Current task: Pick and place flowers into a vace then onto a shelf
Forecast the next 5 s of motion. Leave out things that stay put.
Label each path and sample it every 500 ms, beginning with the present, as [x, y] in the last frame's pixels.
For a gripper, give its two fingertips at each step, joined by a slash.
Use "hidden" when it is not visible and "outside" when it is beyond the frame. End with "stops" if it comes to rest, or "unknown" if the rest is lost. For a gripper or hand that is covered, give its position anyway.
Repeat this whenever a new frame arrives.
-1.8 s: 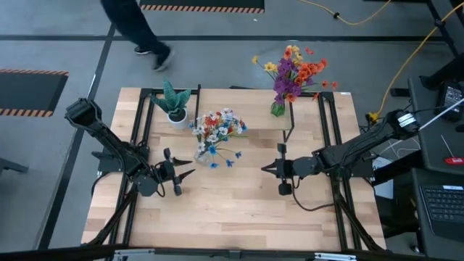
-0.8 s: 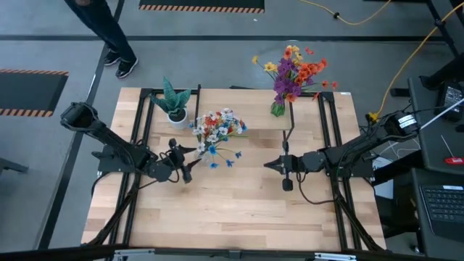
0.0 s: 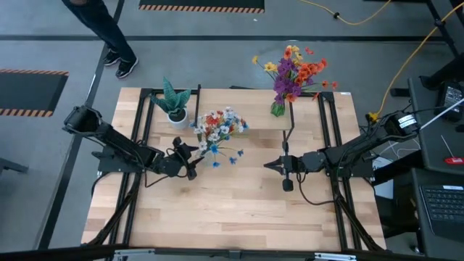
glass vase with white, red and blue flowers: [217, 133] [218, 132] [219, 136] [222, 141] [225, 143] [213, 131] [214, 130] [217, 130] [216, 128] stops
robot's left gripper: [200, 149]/[204, 158] [202, 150]/[206, 159] [204, 154]/[206, 162] [205, 158]/[206, 163] [206, 159]/[207, 164] [205, 155]/[207, 165] [206, 154]/[209, 164] [209, 155]/[212, 164] [211, 153]/[214, 162] [214, 155]/[216, 160] [214, 156]/[215, 161]

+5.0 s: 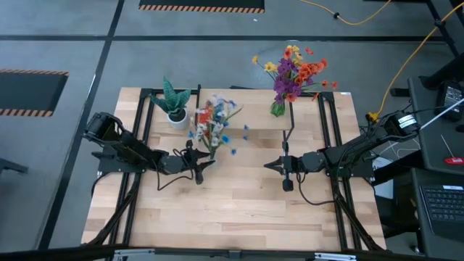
glass vase with white, red and blue flowers: [214, 125] [221, 125] [211, 100] [207, 80] [203, 64] [217, 59] stops
robot's left gripper: [214, 156]/[215, 161] [219, 155]/[220, 161] [219, 135]/[221, 141] [215, 111]/[219, 116] [214, 99]/[219, 103] [223, 95]/[227, 99] [224, 97]/[228, 101] [224, 97]/[230, 103] [223, 97]/[229, 103] [217, 102]/[222, 109] [205, 116]/[208, 122]

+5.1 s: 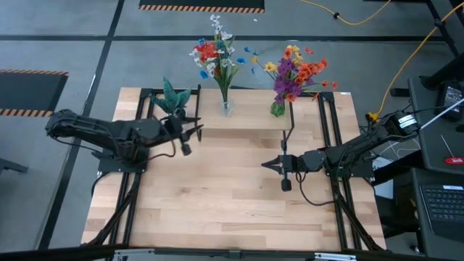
robot's left gripper: [202, 119]/[204, 124] [192, 134]/[193, 137] [189, 138]/[189, 138] [184, 140]/[184, 140] [184, 135]/[184, 135] stops
robot's right gripper: [262, 165]/[262, 165] [262, 165]/[262, 165] [262, 165]/[262, 165] [268, 163]/[268, 162] [286, 156]/[286, 156] [294, 157]/[294, 157] [295, 158]/[295, 158] [295, 155]/[295, 154] stops

